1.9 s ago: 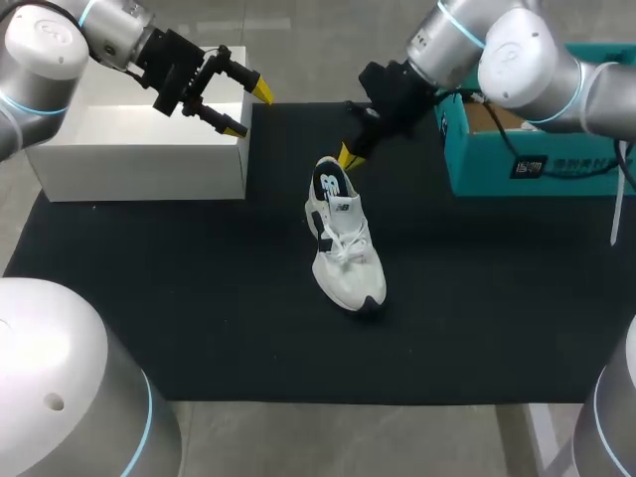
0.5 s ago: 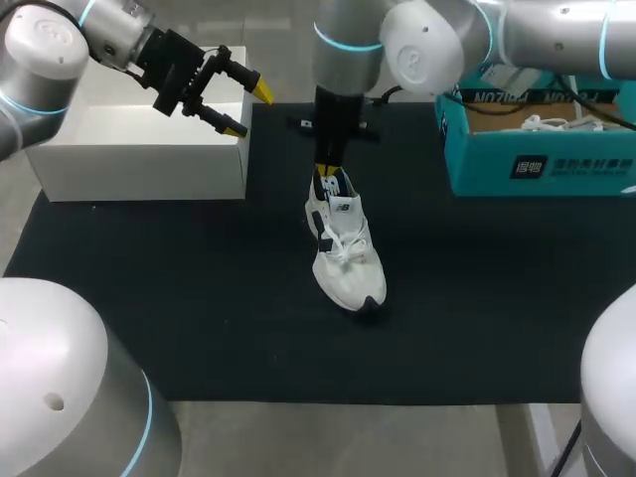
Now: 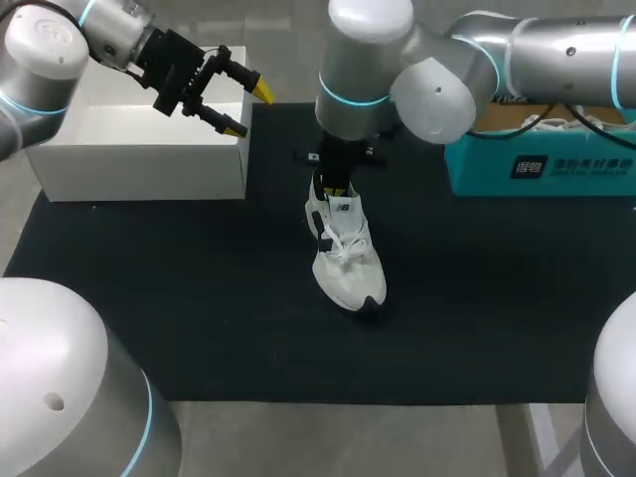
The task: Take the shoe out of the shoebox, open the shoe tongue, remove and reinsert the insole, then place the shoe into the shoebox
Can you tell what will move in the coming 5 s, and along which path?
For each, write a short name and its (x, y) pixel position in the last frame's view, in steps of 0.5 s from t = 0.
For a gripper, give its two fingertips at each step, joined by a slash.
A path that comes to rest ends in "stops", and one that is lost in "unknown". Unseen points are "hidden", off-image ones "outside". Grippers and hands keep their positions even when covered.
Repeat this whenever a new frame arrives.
black insole with white logo: (342, 225) (342, 228) (342, 230) (342, 230) (343, 230) (343, 234) (343, 234) (344, 236) stops
robot's right gripper: (330, 194)/(330, 194) (328, 206)/(328, 206) (336, 209)/(337, 209) (335, 205)/(336, 205) (343, 205)/(343, 205) (339, 219)/(339, 219) (336, 203)/(336, 203) (339, 206)/(339, 206) (338, 213)/(338, 213) (340, 193)/(340, 193) (338, 193)/(339, 193)

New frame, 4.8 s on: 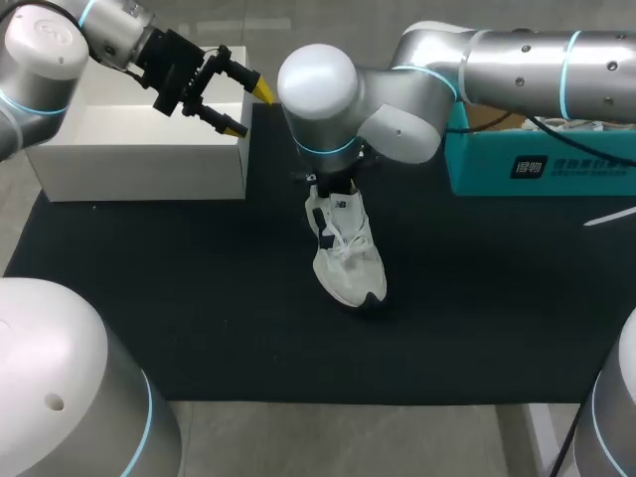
robot's right gripper: (339, 190)/(339, 190) (338, 205)/(338, 205) (335, 189)/(336, 189) (338, 192)/(338, 192) (343, 195)/(343, 195) (341, 203)/(341, 203) (341, 203)/(341, 203) (341, 199)/(341, 199) (340, 207)/(341, 207) (329, 205)/(348, 205) (319, 209)/(365, 212)

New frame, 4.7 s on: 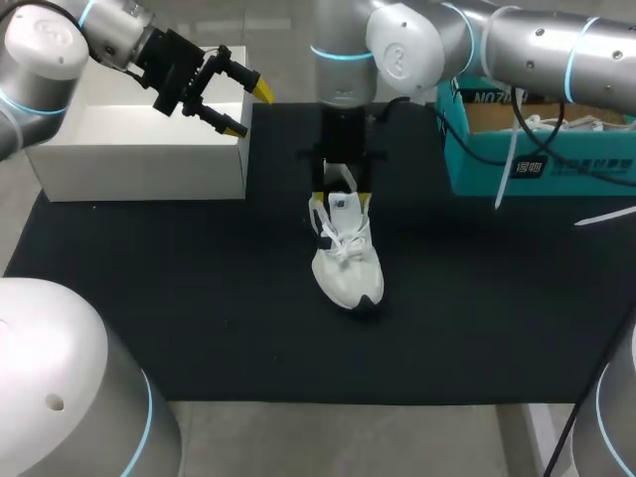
robot's right gripper: (324, 206)/(354, 207) (319, 210)/(365, 213) (316, 209)/(364, 212) (313, 210)/(361, 213) (313, 219)/(362, 223) (319, 221)/(347, 223) (340, 221)/(341, 221) (344, 220)/(344, 220) (339, 212)/(339, 212) (344, 218)/(345, 218) (344, 203)/(344, 203)

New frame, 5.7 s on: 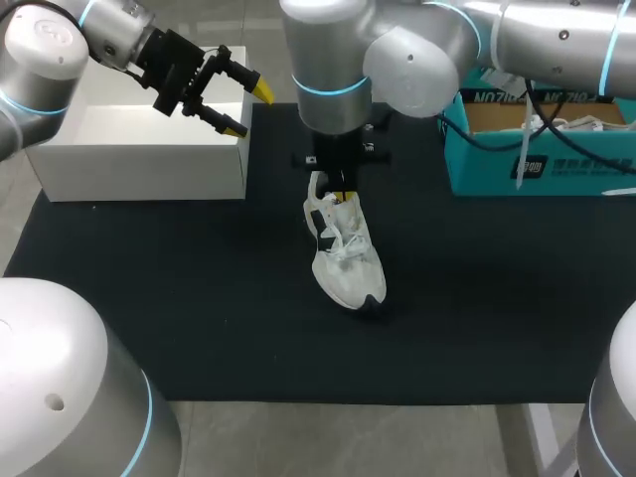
robot's right gripper: (343, 199)/(343, 199) (338, 189)/(338, 189) (337, 186)/(337, 185) (334, 179)/(334, 179) (342, 164)/(342, 164) (337, 161)/(339, 143) (335, 165)/(337, 146) (334, 173)/(335, 148) (332, 179)/(330, 151) (330, 185)/(327, 160) (332, 190)/(329, 169)

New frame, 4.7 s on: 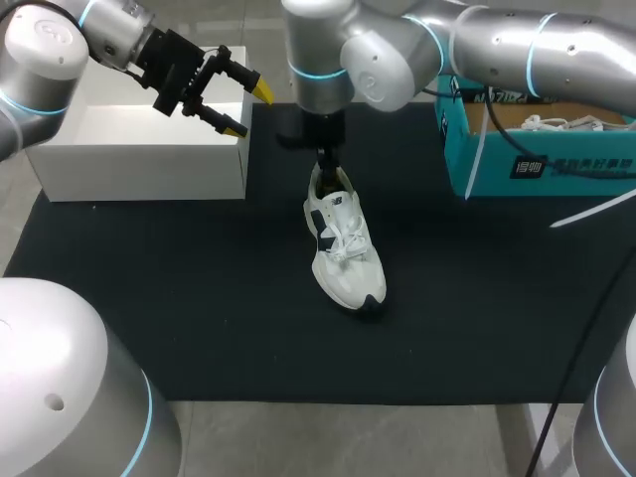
white sneaker: (345, 237) (345, 236) (345, 234) (354, 211) (362, 189) (366, 172) (388, 117) (400, 83) (434, 74) (488, 68) (531, 63)
black insole with white logo: (345, 243) (345, 242) (345, 240) (353, 218) (361, 197) (365, 179) (386, 126) (398, 92) (432, 83) (485, 77) (528, 72)
robot's right gripper: (330, 189)/(327, 163) (331, 186)/(330, 175) (334, 186)/(334, 181) (348, 161)/(349, 156) (353, 139)/(353, 134) (353, 123)/(354, 118) (371, 69)/(370, 63) (381, 21)/(381, 15) (395, 21)/(395, 15) (469, 14)/(469, 8) (515, 15)/(515, 10)

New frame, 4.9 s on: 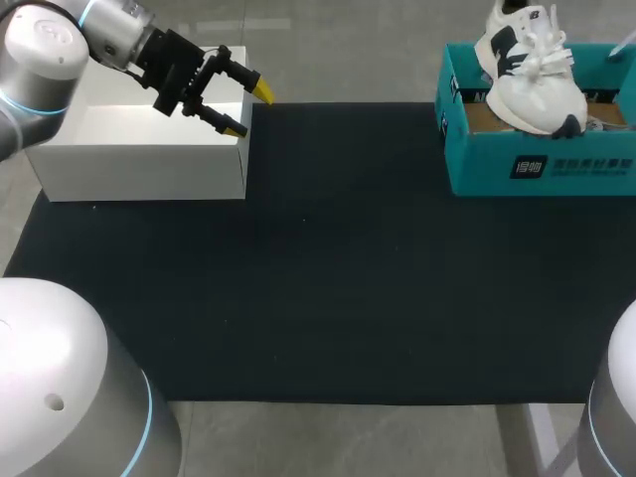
white sneaker: (531, 64) (532, 61) (573, 70) (610, 76) (622, 72) (607, 64) (581, 51) (563, 43) (548, 37) (547, 32) (548, 31)
black insole with white logo: (528, 73) (529, 70) (569, 79) (606, 83) (618, 80) hidden hidden hidden hidden hidden hidden
robot's right gripper: (512, 17)/(513, 12) (515, 16)/(515, 10) (554, 18)/(554, 13) (587, 27)/(586, 22) (605, 27)/(604, 22) (617, 26)/(618, 22) (612, 19)/(616, 15) (615, 23)/(621, 20) (616, 20)/(623, 18) (626, 23)/(633, 22) (625, 23)/(632, 22)

